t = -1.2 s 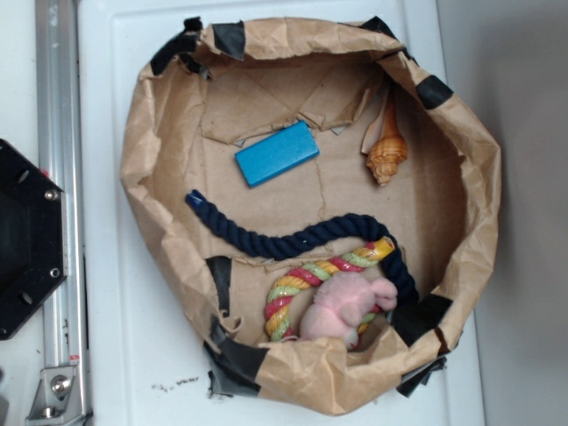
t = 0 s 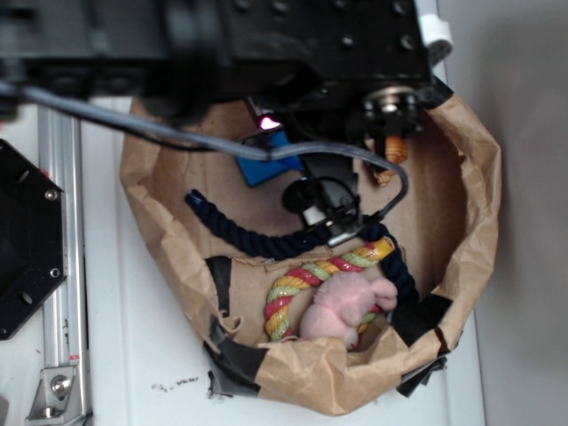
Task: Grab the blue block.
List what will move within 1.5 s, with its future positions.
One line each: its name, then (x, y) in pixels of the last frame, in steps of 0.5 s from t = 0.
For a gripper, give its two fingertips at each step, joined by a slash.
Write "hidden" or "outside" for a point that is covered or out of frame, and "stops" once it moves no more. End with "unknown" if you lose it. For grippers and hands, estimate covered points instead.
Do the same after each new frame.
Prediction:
blue block: (277, 154) (279, 159) (284, 166) (279, 160)
black robot gripper: (270, 122)/(310, 195) (267, 132)/(297, 190) (271, 146)/(292, 187) (267, 144)/(286, 180)

